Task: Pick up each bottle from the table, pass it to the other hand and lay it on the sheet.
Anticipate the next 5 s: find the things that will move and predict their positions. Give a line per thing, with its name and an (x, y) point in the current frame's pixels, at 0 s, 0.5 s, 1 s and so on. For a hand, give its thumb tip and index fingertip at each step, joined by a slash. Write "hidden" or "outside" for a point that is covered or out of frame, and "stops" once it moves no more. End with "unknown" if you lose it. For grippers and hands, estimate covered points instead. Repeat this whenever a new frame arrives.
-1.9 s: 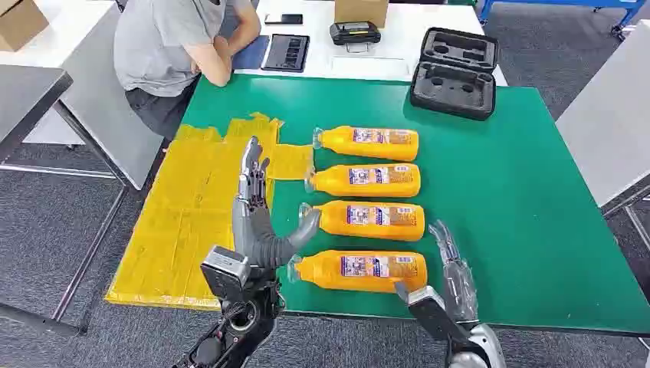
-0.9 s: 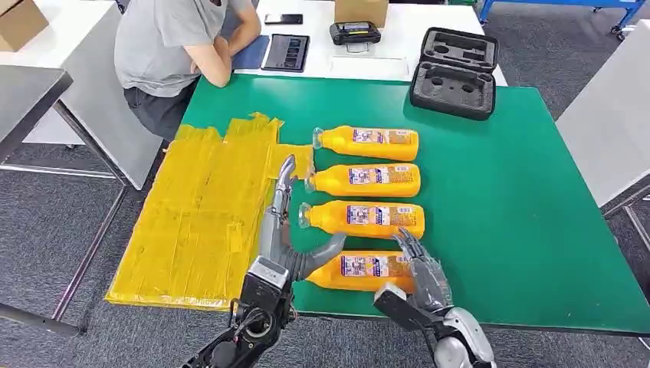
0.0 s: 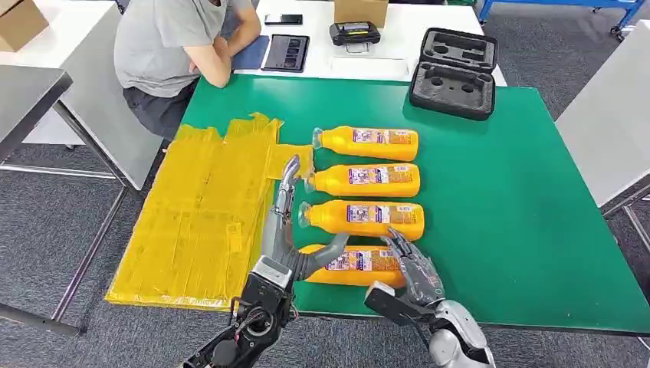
orange detergent bottle: (354, 265) (354, 265) (353, 264) (351, 260) (349, 249) (348, 237) (353, 222) (371, 203) (382, 195) (379, 195) (374, 195)
left robot hand: (345, 234)/(297, 157) (346, 234)/(297, 157) (346, 234)/(298, 156) (345, 235)/(298, 155) (332, 225)/(276, 147) (316, 212)/(249, 138) (294, 199)/(208, 130) (263, 192)/(174, 136) (251, 191)/(167, 142) (274, 210)/(201, 150) (309, 240)/(255, 165)
right robot hand: (374, 288)/(383, 237) (374, 288)/(383, 237) (375, 286)/(383, 238) (377, 283)/(383, 241) (377, 279)/(384, 236) (377, 274)/(386, 229) (379, 265)/(394, 219) (389, 250)/(413, 205) (395, 243)/(423, 199) (393, 244)/(420, 199) (387, 247)/(414, 200)

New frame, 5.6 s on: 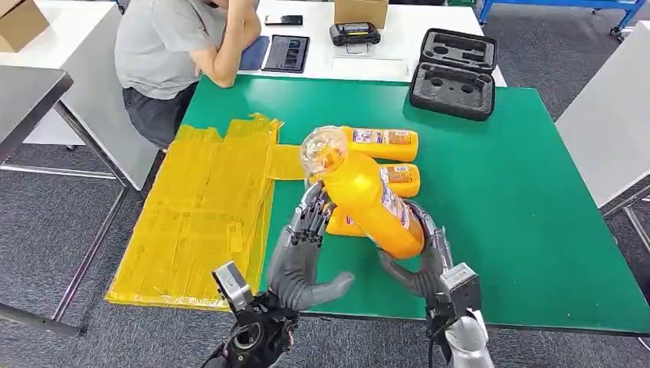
orange detergent bottle: (367, 196) (336, 208) (326, 210) (334, 203) (336, 197) (337, 193) (335, 192) (320, 193) (300, 205) (291, 208) (297, 202)
left robot hand: (351, 277)/(320, 183) (343, 258)/(300, 181) (331, 247)/(295, 163) (323, 237)/(282, 163) (321, 234)/(275, 169) (326, 240)/(277, 173) (331, 244)/(284, 174) (339, 243)/(295, 176) (340, 248)/(309, 172) (338, 247)/(312, 171) (335, 244)/(308, 169)
right robot hand: (381, 250)/(406, 201) (365, 260)/(383, 205) (359, 262)/(375, 205) (363, 257)/(385, 201) (364, 251)/(387, 197) (363, 246)/(386, 195) (361, 244)/(384, 194) (350, 247)/(369, 194) (337, 260)/(352, 200) (332, 263)/(343, 203) (336, 253)/(353, 198)

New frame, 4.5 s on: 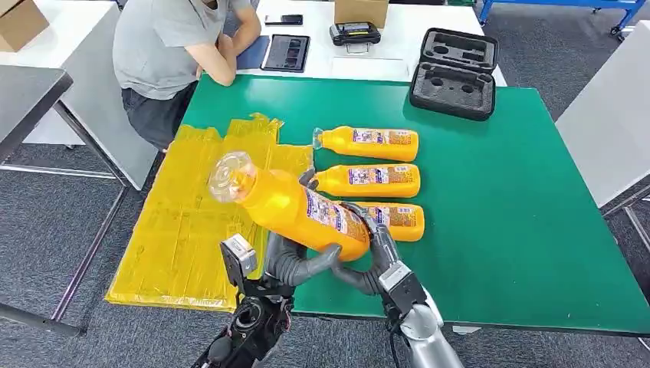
orange detergent bottle: (291, 208) (297, 202) (314, 193) (306, 199) (307, 200) (306, 197) (301, 190) (287, 186) (249, 190) (212, 187) (208, 196)
left robot hand: (338, 247)/(312, 171) (335, 244)/(308, 169) (337, 243)/(300, 177) (337, 246)/(303, 177) (335, 241)/(302, 179) (330, 230)/(294, 181) (326, 222)/(281, 182) (308, 219)/(259, 186) (261, 212)/(236, 170) (221, 209)/(210, 167) (216, 217)/(211, 175)
right robot hand: (332, 263)/(343, 203) (336, 253)/(353, 198) (347, 245)/(364, 191) (340, 256)/(354, 199) (335, 258)/(350, 202) (337, 258)/(357, 202) (344, 261)/(372, 198) (361, 265)/(394, 200) (366, 275)/(401, 212) (365, 283)/(400, 220) (362, 284)/(396, 220)

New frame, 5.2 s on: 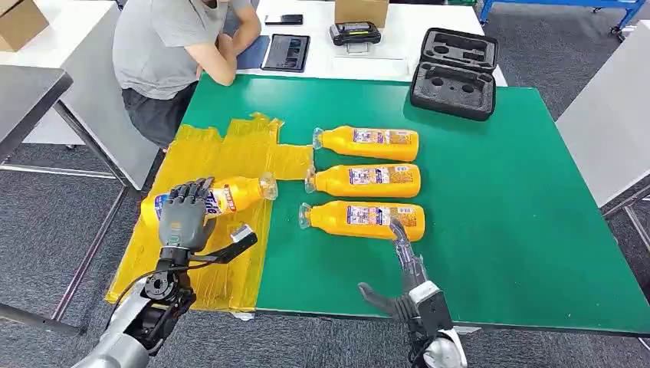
orange detergent bottle: (206, 199) (217, 204) (216, 214) (215, 217) (213, 210) (214, 207) (214, 206) (214, 206) (214, 206) (214, 201) (221, 166)
left robot hand: (214, 220)/(211, 178) (223, 225)/(225, 184) (221, 234)/(226, 194) (219, 237)/(226, 197) (215, 237)/(217, 190) (213, 236)/(212, 189) (224, 236)/(205, 188) (237, 236)/(198, 186) (269, 241)/(222, 186) (282, 238)/(241, 188) (255, 227)/(223, 189)
right robot hand: (361, 285)/(394, 221) (360, 285)/(393, 222) (355, 282)/(388, 218) (351, 280)/(381, 216) (348, 280)/(377, 216) (347, 279)/(377, 215) (362, 269)/(402, 207) (380, 257)/(434, 197) (401, 255)/(464, 200) (409, 258)/(472, 209) (406, 256)/(468, 207)
human hand on the left: (219, 37)/(226, 36) (219, 37)/(226, 36) (219, 37)/(226, 36) (219, 37)/(226, 36) (219, 37)/(226, 36) (219, 37)/(226, 36) (219, 37)/(226, 36) (219, 37)/(226, 36) (217, 34)/(223, 30) (210, 103)/(202, 113) (212, 139)/(197, 163)

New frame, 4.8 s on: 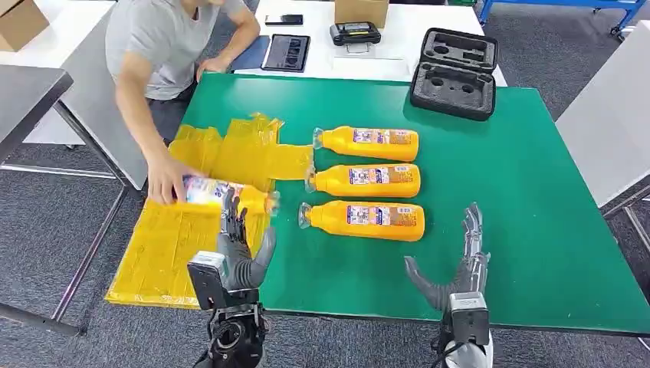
orange detergent bottle: (213, 196) (233, 120) stops
left robot hand: (271, 229)/(231, 188) (231, 225)/(211, 190) (215, 230)/(202, 188) (244, 226)/(219, 181) (288, 227)/(248, 174) (320, 231)/(273, 168) (325, 232)/(277, 168) (323, 233)/(274, 170) (320, 234)/(270, 172) (317, 238)/(268, 176) (316, 239)/(268, 177)
right robot hand: (407, 257)/(469, 208) (404, 254)/(465, 205) (401, 253)/(461, 205) (393, 265)/(436, 213) (392, 268)/(420, 213) (391, 260)/(409, 204) (385, 251)/(398, 196) (380, 245)/(388, 192) (374, 239)/(378, 187) (370, 236)/(374, 190) (370, 234)/(371, 195)
human hand on the left: (204, 176)/(184, 201) (224, 83)/(216, 105) (211, 47)/(220, 45) stops

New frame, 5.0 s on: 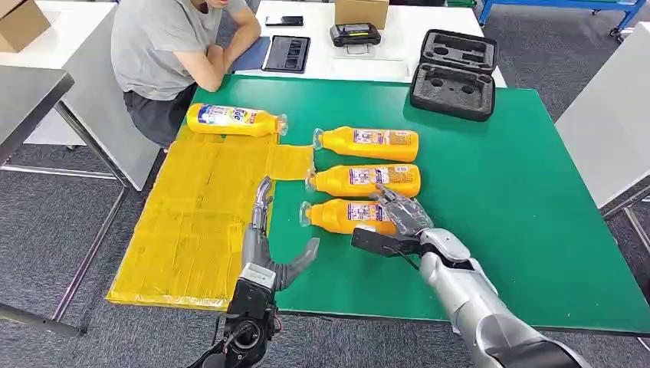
orange detergent bottle: (365, 218) (365, 217) (342, 212) (353, 203) (369, 197) (328, 199) (311, 205) (308, 206) (309, 205) (321, 205) (334, 203)
left robot hand: (316, 239)/(268, 177) (318, 239)/(271, 177) (317, 239)/(269, 177) (310, 234)/(259, 175) (309, 232)/(262, 178) (334, 257)/(309, 198) (336, 270)/(307, 217) (334, 270)/(304, 216) (331, 267)/(301, 211) (327, 261)/(303, 205) (325, 260)/(306, 200)
right robot hand: (370, 234)/(371, 195) (370, 233)/(372, 199) (355, 241)/(359, 201) (360, 235)/(374, 198) (367, 232)/(390, 196) (331, 240)/(354, 198) (317, 247)/(337, 200) (316, 247)/(334, 199) (318, 244)/(336, 199) (330, 243)/(347, 198) (342, 242)/(360, 197)

